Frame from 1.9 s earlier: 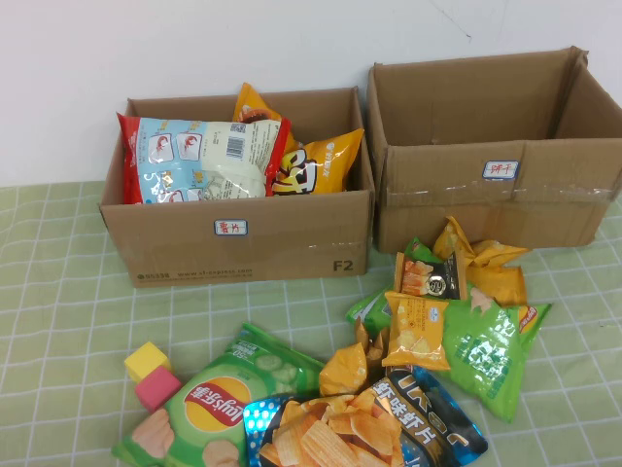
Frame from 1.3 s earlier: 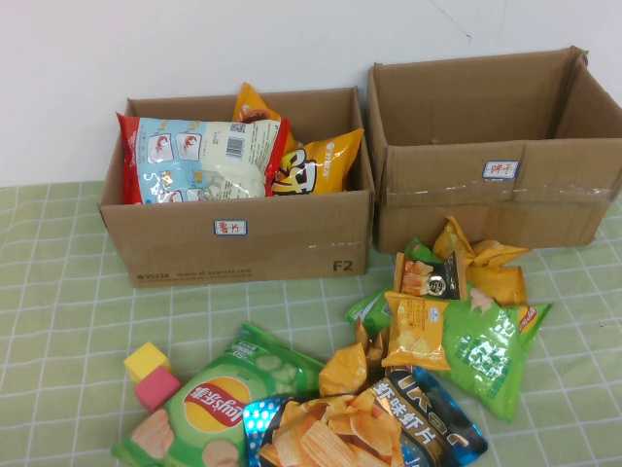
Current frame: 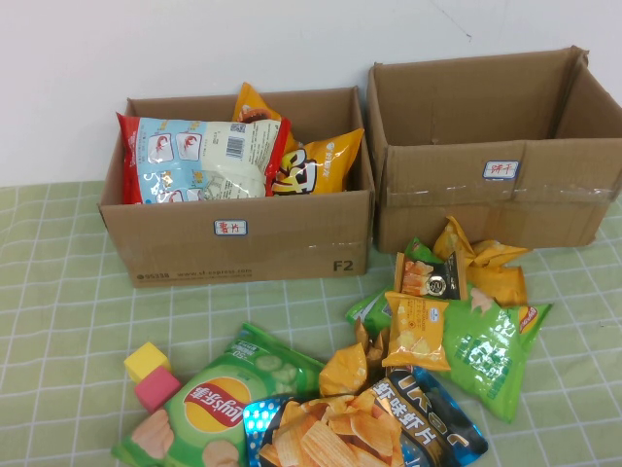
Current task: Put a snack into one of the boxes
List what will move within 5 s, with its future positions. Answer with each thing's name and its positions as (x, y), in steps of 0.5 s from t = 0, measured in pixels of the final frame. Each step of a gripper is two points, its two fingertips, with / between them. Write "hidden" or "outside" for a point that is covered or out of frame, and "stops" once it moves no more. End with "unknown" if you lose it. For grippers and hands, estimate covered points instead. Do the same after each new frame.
robot's left gripper: outside outside outside outside outside outside outside outside (200, 462)/(211, 457) (204, 452)/(242, 427) outside
robot's right gripper: outside outside outside outside outside outside (534, 399)/(540, 394) (565, 409)/(573, 396) outside outside outside

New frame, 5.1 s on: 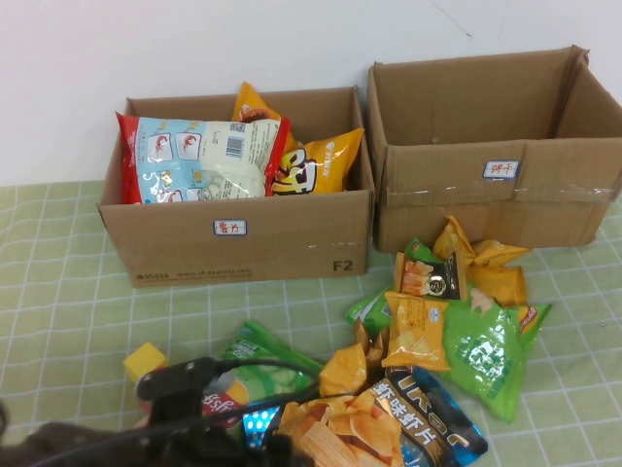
blue shrimp chip bag: (363, 436) (406, 428) (410, 432) (373, 400) (335, 368) (326, 250) (242, 88) (233, 78) (247, 108) (259, 131) (259, 131)
small yellow biscuit packet: (417, 332) (440, 323) (405, 366) (397, 353) (389, 340) (381, 331) (391, 337) stops
black and gold snack packet: (431, 277) (428, 274) (391, 310) (386, 306) (381, 302) (364, 290) (358, 286) stops
crumpled gold snack packet: (371, 348) (377, 341) (348, 339) hidden hidden (330, 330) stops
robot's left gripper: outside/(310, 458) (308, 464)/(349, 453) (336, 442)/(338, 441) (304, 348)/(305, 347) (291, 289)/(292, 289) (286, 197)/(286, 197) outside (177, 102)/(181, 98) (119, 88)/(150, 61) outside outside
robot's right gripper: outside outside outside outside outside outside outside outside outside outside (579, 416)/(591, 411)

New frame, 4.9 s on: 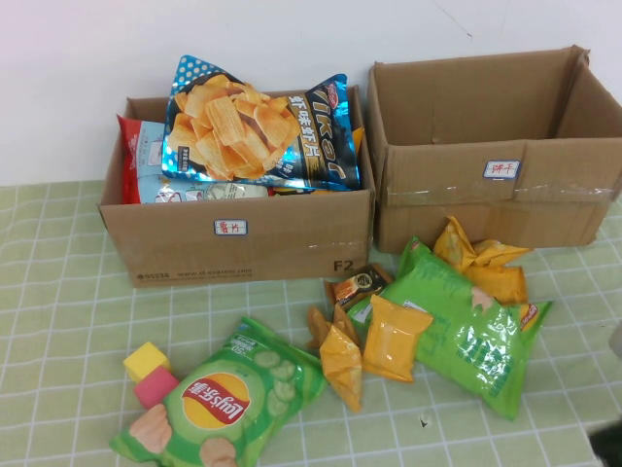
small yellow biscuit packet: (341, 366) (341, 366) (342, 366) (343, 383) (348, 312) (403, 87) hidden hidden hidden hidden hidden
small yellow biscuit packet: (394, 339) (394, 339) (394, 339) (394, 339) (394, 339) (394, 339) (394, 339) (394, 339) (394, 339) (394, 339) (386, 358)
crumpled gold snack packet: (330, 330) (330, 330) (330, 330) (330, 335) (331, 342) stops
robot's right gripper: (600, 451)/(613, 447) (414, 356)/(437, 330) (325, 365)/(353, 333) (333, 382)/(352, 359) (347, 313)/(348, 312) (419, 63)/(420, 63) (432, 28)/(471, 21) (352, 75)/(353, 75) (448, 279)/(450, 278) (387, 327)/(422, 314) (383, 348)/(416, 332)

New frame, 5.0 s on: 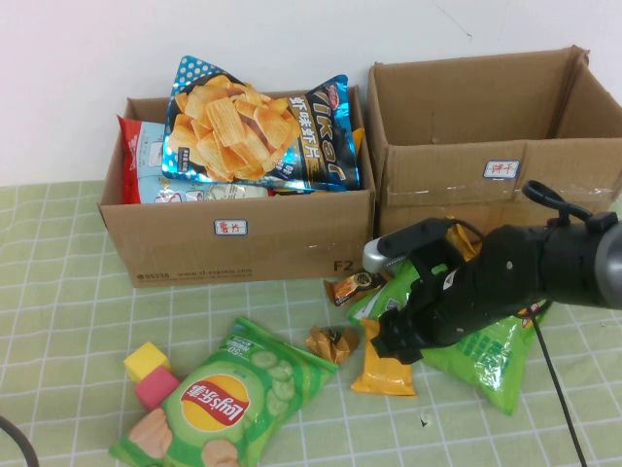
small yellow biscuit packet: (386, 358) (377, 373) (367, 372) (357, 371) (355, 364) (364, 341) (364, 346) (366, 332) (424, 10) (437, 113) hidden
crumpled gold snack packet: (331, 343) (328, 347) (326, 345) (325, 343) (306, 337) stops
robot's right gripper: (383, 348)/(416, 332) (375, 367)/(409, 355) (354, 353)/(397, 338) (345, 395)/(390, 369) (350, 398)/(388, 366) (384, 368)/(416, 345) (345, 355)/(387, 336) (353, 348)/(385, 332) (408, 41)/(450, 25) (435, 59)/(491, 53) (528, 3)/(529, 3)

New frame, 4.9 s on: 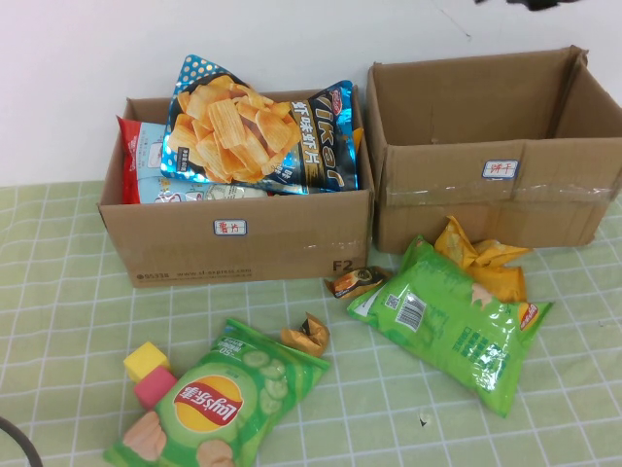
robot's right gripper: outside (590, 77)/(590, 77) outside outside outside outside outside outside outside outside outside

